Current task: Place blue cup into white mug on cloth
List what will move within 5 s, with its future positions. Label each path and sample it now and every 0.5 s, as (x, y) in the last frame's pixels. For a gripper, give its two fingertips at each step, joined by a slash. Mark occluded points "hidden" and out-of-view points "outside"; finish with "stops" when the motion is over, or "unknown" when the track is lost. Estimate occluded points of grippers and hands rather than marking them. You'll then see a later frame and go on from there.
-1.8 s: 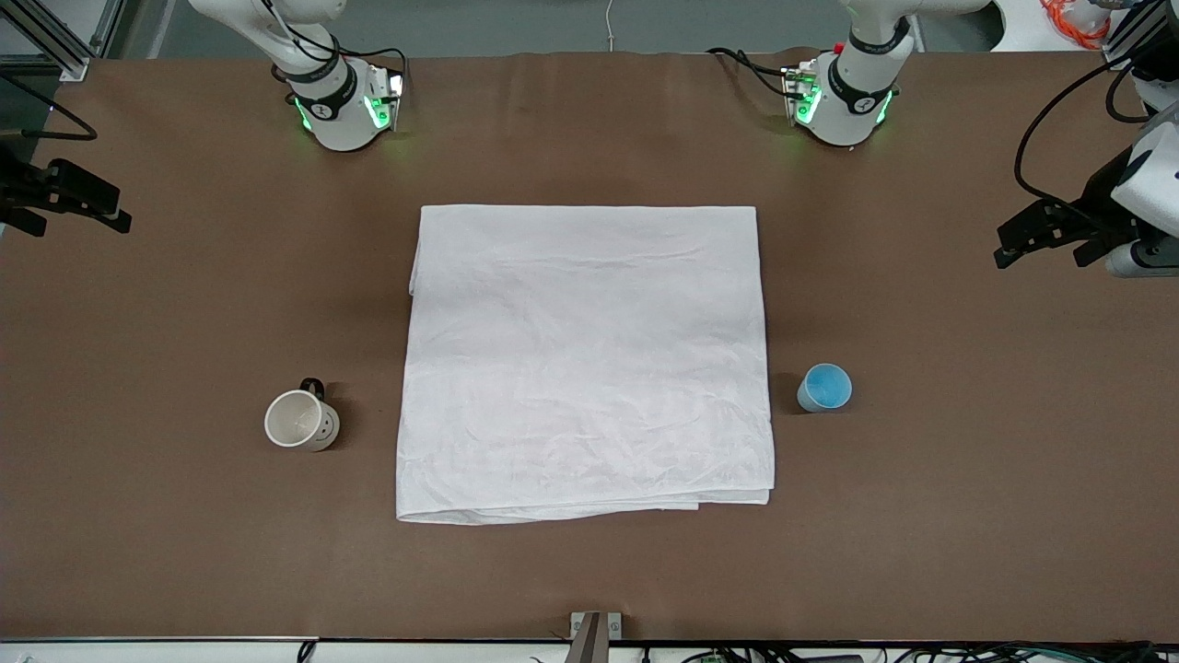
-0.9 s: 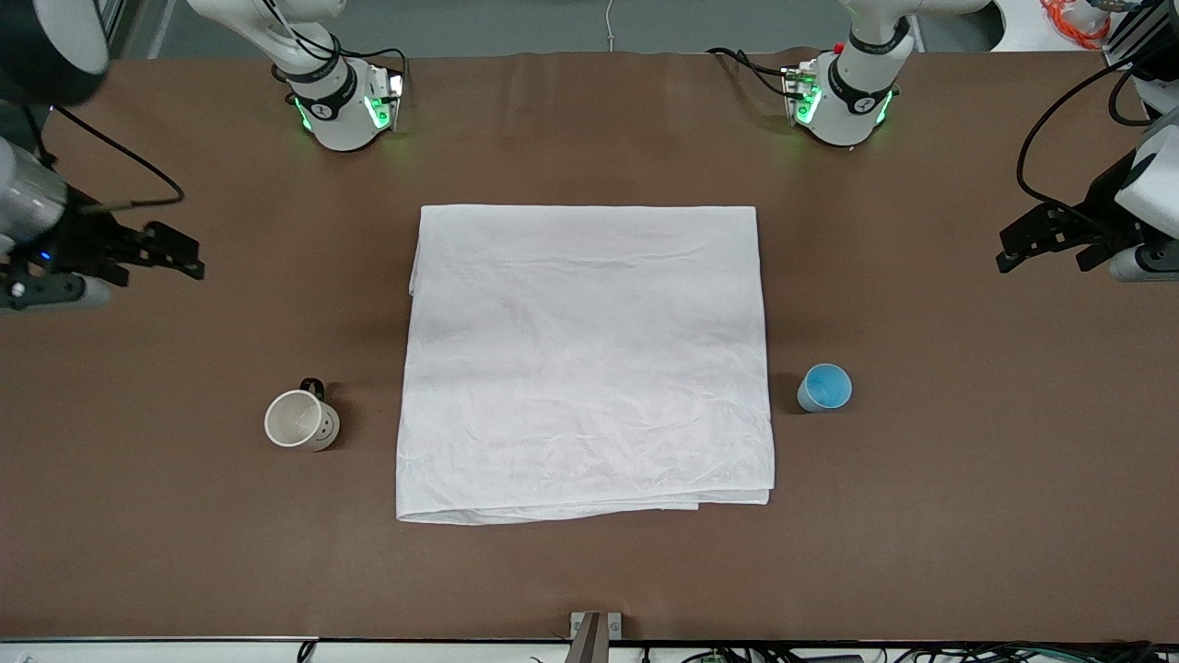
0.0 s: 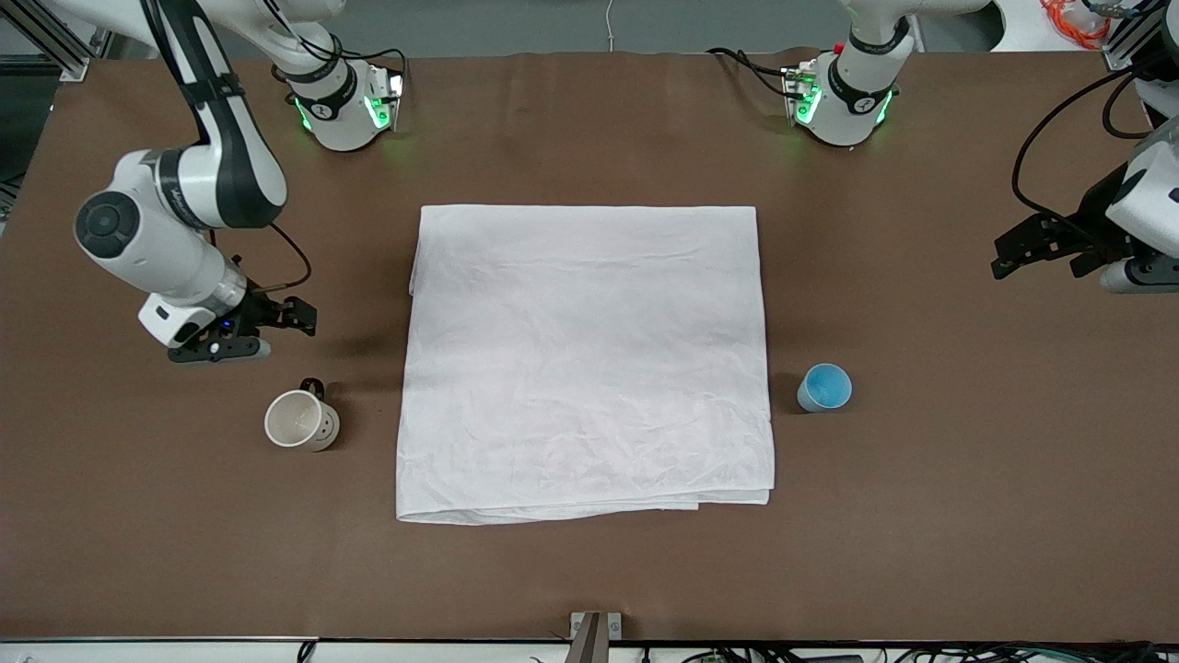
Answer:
white mug: (302, 418) (302, 418) (302, 418) (302, 419) (304, 422) (322, 420) (414, 389) (515, 359) (549, 356) (556, 357) (559, 356)
robot's left gripper: (998, 273)/(1071, 271) (982, 297)/(1052, 295) (977, 312)/(1046, 310) (846, 348)/(907, 353) (809, 381)/(860, 386) (779, 380)/(821, 382) (782, 385)/(821, 385) (791, 386)/(810, 386) (801, 388)/(803, 388) (810, 393)/(812, 393) (771, 402)/(773, 402)
robot's right gripper: (257, 337)/(309, 331) (288, 368)/(335, 364) (292, 385)/(340, 382) (299, 394)/(332, 392) (308, 397)/(318, 397) (311, 400)/(321, 400) (411, 365)/(421, 366) (529, 320)/(540, 320) (554, 329)/(564, 329) (552, 323)/(590, 323) (507, 276)/(564, 279)

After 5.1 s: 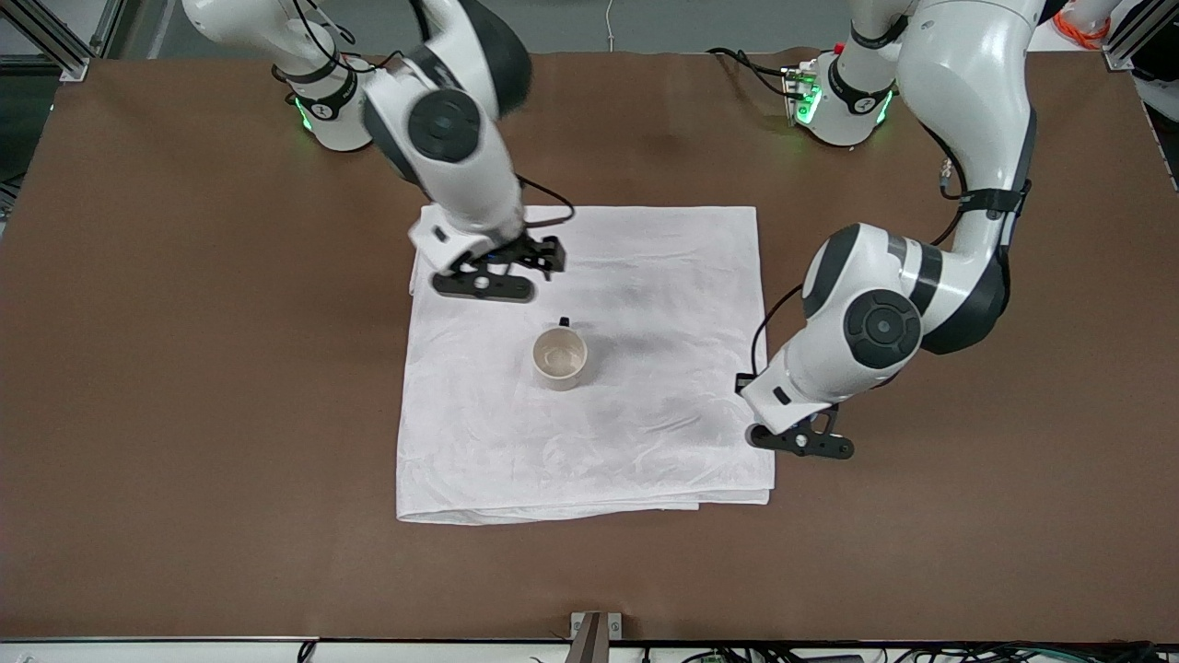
blue cup: hidden (674, 378) (619, 356) (600, 351) (581, 347) (569, 347) (566, 353) stops
robot's left gripper: (761, 402)/(763, 402) (647, 367)/(649, 368) (598, 342)/(600, 343) (563, 324)/(564, 326) (555, 327)/(556, 328) (554, 333)/(556, 335) (551, 340)/(554, 343) (539, 333)/(558, 354) (598, 339)/(626, 361) (797, 393)/(857, 413) (977, 381)/(1055, 386)
robot's right gripper: (488, 270)/(546, 274) (270, 286)/(335, 291) (116, 257)/(186, 256) (70, 252)/(144, 251) (60, 247)/(136, 248) (63, 230)/(140, 233) stops

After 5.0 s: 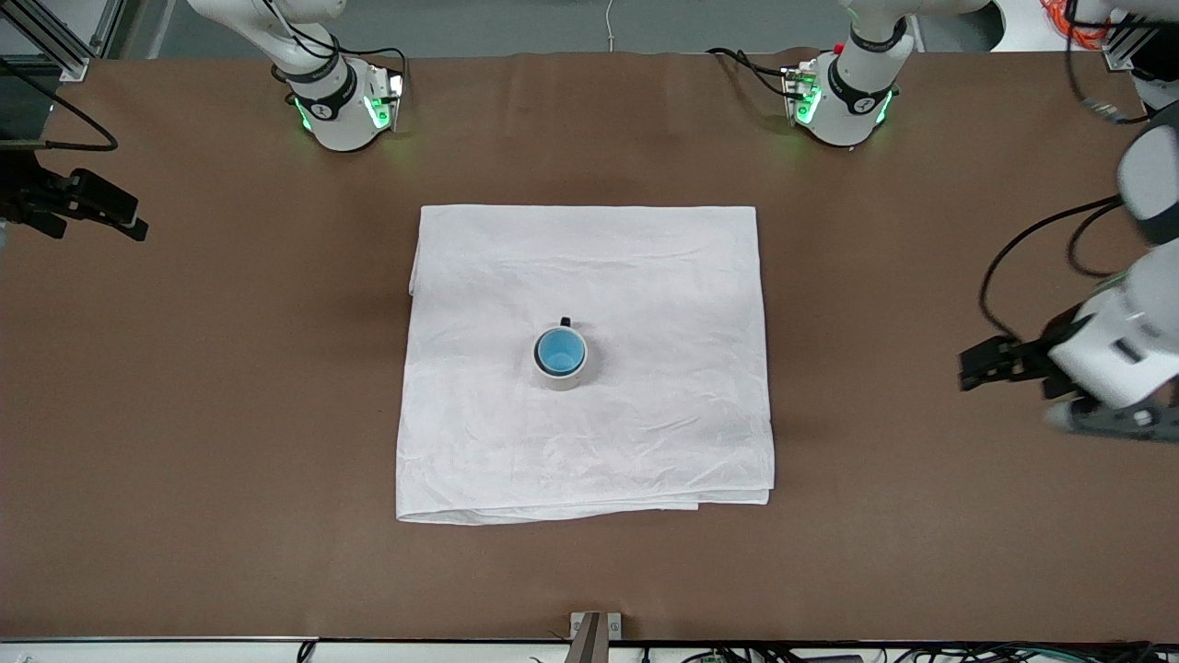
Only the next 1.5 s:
robot's left gripper: (967, 383)/(1044, 390) (1037, 335)/(1116, 330) (1030, 309)/(1105, 304) (1025, 301)/(1102, 300)

